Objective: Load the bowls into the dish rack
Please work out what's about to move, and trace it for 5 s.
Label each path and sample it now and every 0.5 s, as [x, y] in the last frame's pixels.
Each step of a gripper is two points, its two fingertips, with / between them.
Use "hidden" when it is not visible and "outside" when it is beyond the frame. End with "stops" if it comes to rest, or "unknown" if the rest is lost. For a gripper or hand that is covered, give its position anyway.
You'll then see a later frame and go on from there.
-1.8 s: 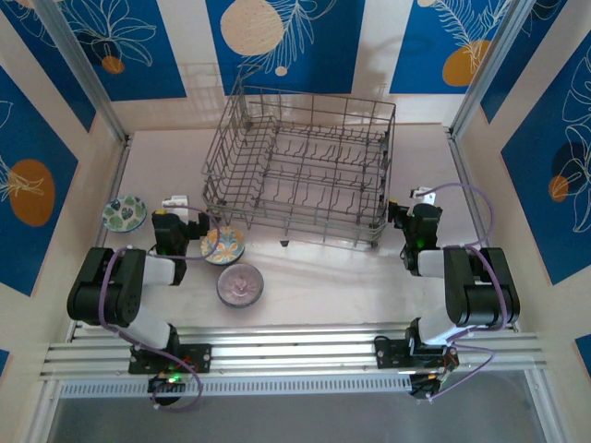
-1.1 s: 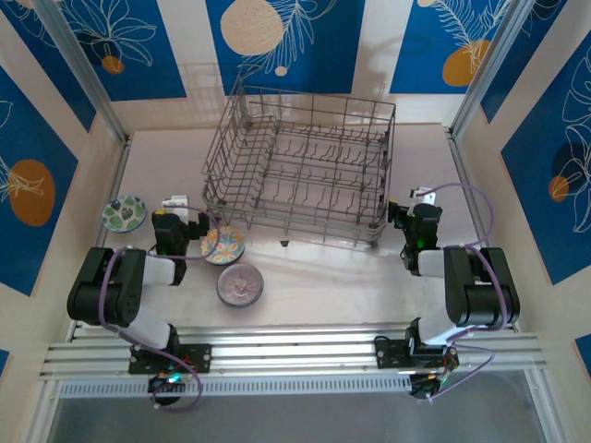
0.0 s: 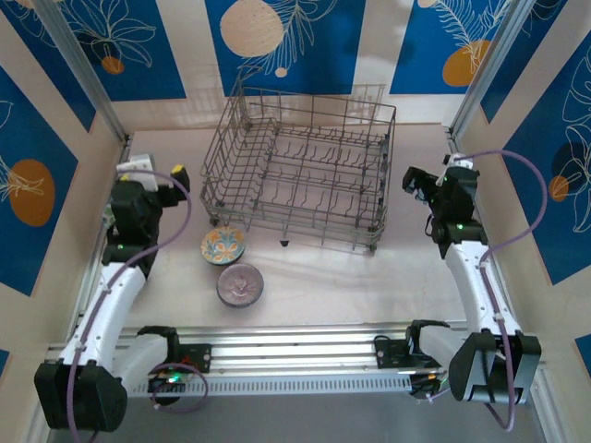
grey wire dish rack: [300, 170] [300, 170] [300, 170] [319, 168] [334, 168] [343, 169] [346, 170] [346, 170] [346, 170] [347, 169] [352, 174]
robot's left gripper: [138, 174]/[176, 169] [180, 160]/[211, 158] [209, 171]/[237, 170] [231, 181]/[260, 180] [259, 197]/[288, 199] [279, 208]/[309, 214] [248, 181]/[280, 185] [250, 155]/[276, 155] [263, 159]/[288, 157] [271, 167]/[293, 164] [278, 181]/[301, 180]
robot's right gripper: [414, 172]/[447, 183] [384, 189]/[417, 193] [387, 197]/[421, 202] [393, 199]/[428, 206] [394, 210]/[429, 218] [402, 218]/[435, 230] [405, 215]/[436, 230] [417, 208]/[442, 228] [411, 198]/[434, 218] [410, 193]/[432, 214] [418, 185]/[440, 207]

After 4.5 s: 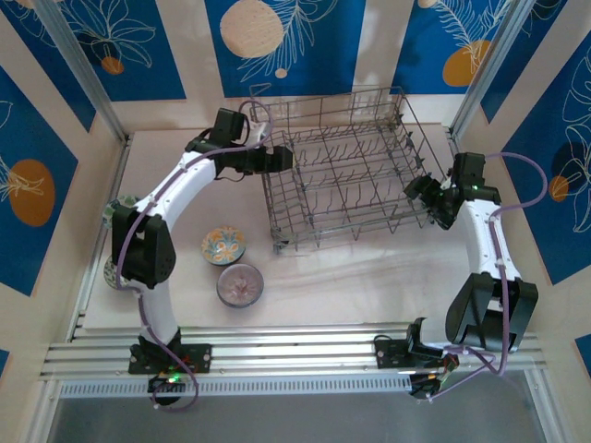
grey wire dish rack: [347, 169] [352, 174] [357, 180] [360, 184] stops
robot's left gripper: [271, 168]/[293, 165] [278, 182]/[301, 180] [301, 202]/[324, 202] [309, 210]/[333, 212] [281, 198]/[308, 202] [191, 232]/[221, 222] [193, 267]/[215, 255] [203, 263]/[217, 255] [206, 262]/[216, 256] stops
robot's right gripper: [410, 193]/[432, 213] [418, 185]/[440, 207] [424, 186]/[445, 207] [428, 187]/[450, 208] [435, 179]/[463, 199] [399, 171]/[431, 182] [382, 176]/[414, 183] [381, 179]/[414, 186] [379, 182]/[411, 189] stops

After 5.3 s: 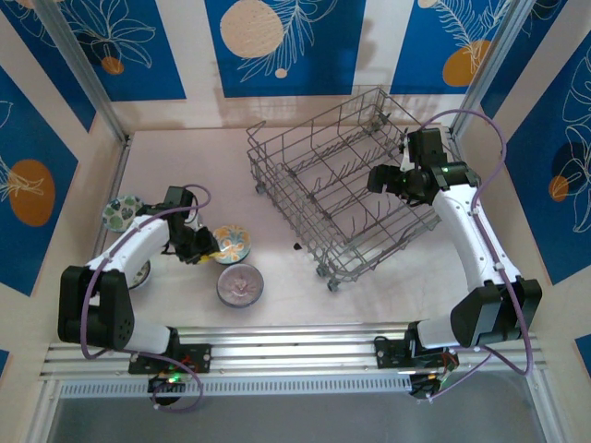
orange and blue floral bowl: [230, 245] [235, 243] [235, 243] [233, 240] [232, 234] [232, 214] [230, 201] [232, 200] [235, 199] [250, 185] [313, 132]
robot's left gripper: [210, 257]/[216, 253] [214, 252]/[215, 251] [214, 249]/[214, 249] [212, 247]/[213, 247] [211, 240]/[212, 240] [210, 222]/[211, 222] [208, 209]/[208, 209] [210, 208]/[210, 208] [213, 211]/[213, 210] [202, 207]/[219, 196] [195, 207]/[217, 193]
robot's right gripper: [375, 183]/[408, 189] [374, 184]/[406, 190] [371, 183]/[403, 188] [367, 183]/[400, 187] [340, 174]/[369, 172] [275, 191]/[298, 182] [256, 201]/[274, 193] [253, 203]/[263, 199] [257, 196]/[258, 195] [262, 182]/[262, 182] [333, 130]/[333, 130]

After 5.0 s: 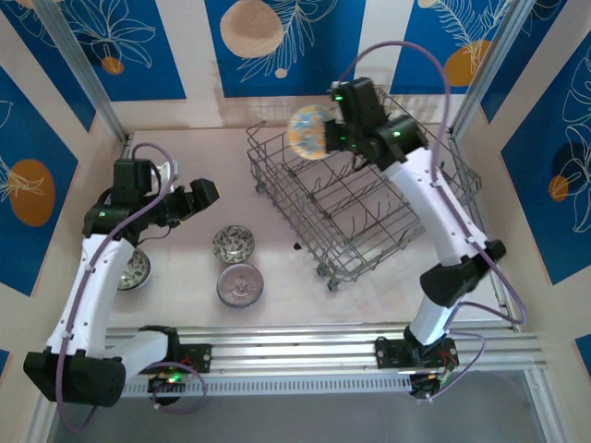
orange and blue floral bowl: [313, 132] [421, 141] [427, 144] [430, 152] [429, 161] hidden hidden hidden hidden hidden hidden
robot's left gripper: [195, 208]/[217, 193] [205, 221]/[226, 207] [206, 216]/[228, 202] [206, 217]/[228, 204] [206, 217]/[228, 204] [205, 217]/[227, 204] [205, 220]/[227, 207] [196, 230]/[221, 217] [196, 250]/[217, 239] [208, 255]/[221, 250] [220, 253]/[221, 253]
robot's right gripper: [336, 130]/[336, 130] [440, 142]/[440, 142] [441, 140]/[441, 140] [447, 149]/[447, 149] [441, 154]/[441, 154] [427, 156]/[431, 153] [420, 161]/[433, 154] [419, 166]/[437, 158] [406, 148]/[434, 139] [392, 166]/[421, 161] [387, 174]/[418, 169]

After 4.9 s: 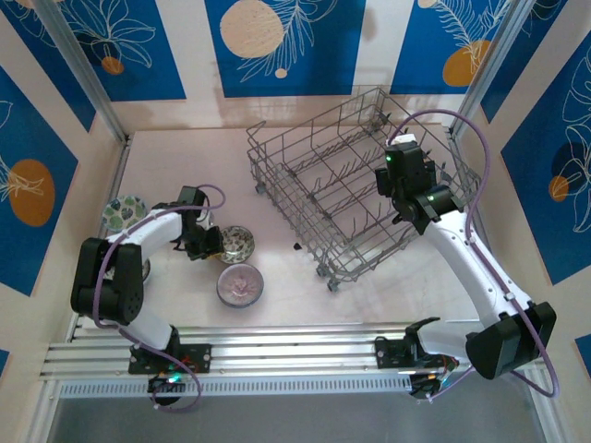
pink bowl with dark leaf pattern: [234, 245] [233, 233] [225, 185] [235, 177] [239, 178] [241, 178] [245, 177] [256, 170] [302, 166] [357, 163] [402, 161]
robot's left gripper: [219, 254]/[221, 253] [219, 248]/[220, 247] [207, 186]/[209, 186] [219, 182]/[220, 182] [220, 181]/[222, 181] [221, 181]/[223, 181] [225, 183]/[229, 182] [219, 177]/[241, 174] [205, 175]/[233, 172] [207, 190]/[235, 188] [209, 194]/[236, 192]
robot's right gripper: [390, 173]/[421, 168] [371, 181]/[400, 173] [318, 157]/[341, 151] [266, 173]/[279, 168] [261, 174]/[270, 171] [263, 172]/[265, 172] [269, 171]/[269, 171] [278, 166]/[278, 166] [326, 132]/[326, 132] [394, 143]/[394, 143] [424, 163]/[424, 163]

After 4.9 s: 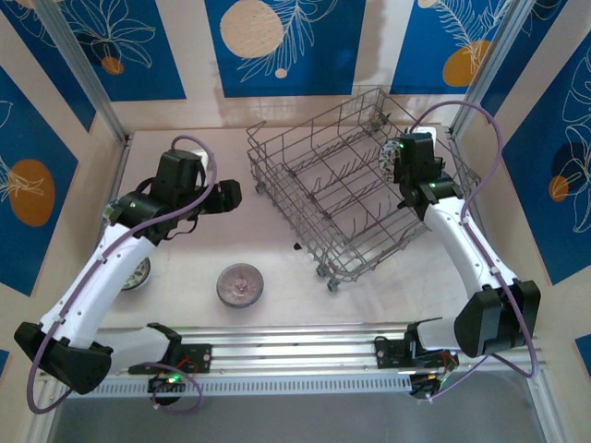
pink bowl with dark leaf pattern: [401, 161] [409, 164] [417, 167] [420, 168] [419, 167] [419, 166] [417, 166] [415, 166] [413, 166] [409, 167] [404, 169]
robot's left gripper: [209, 194]/[236, 191] [209, 196]/[236, 193] [210, 199]/[237, 196] [215, 198]/[241, 195] [219, 197]/[243, 194] [224, 198]/[248, 195] [226, 199]/[250, 196] [230, 200]/[253, 197] stops
robot's right gripper: [421, 162]/[421, 162] [430, 169]/[430, 169] [435, 164]/[435, 164] [433, 163]/[433, 163] [432, 164]/[432, 164] [432, 165]/[432, 165] [431, 167]/[431, 167] [430, 168]/[430, 168] [426, 168]/[426, 168] [421, 169]/[421, 169] [415, 173]/[415, 173]

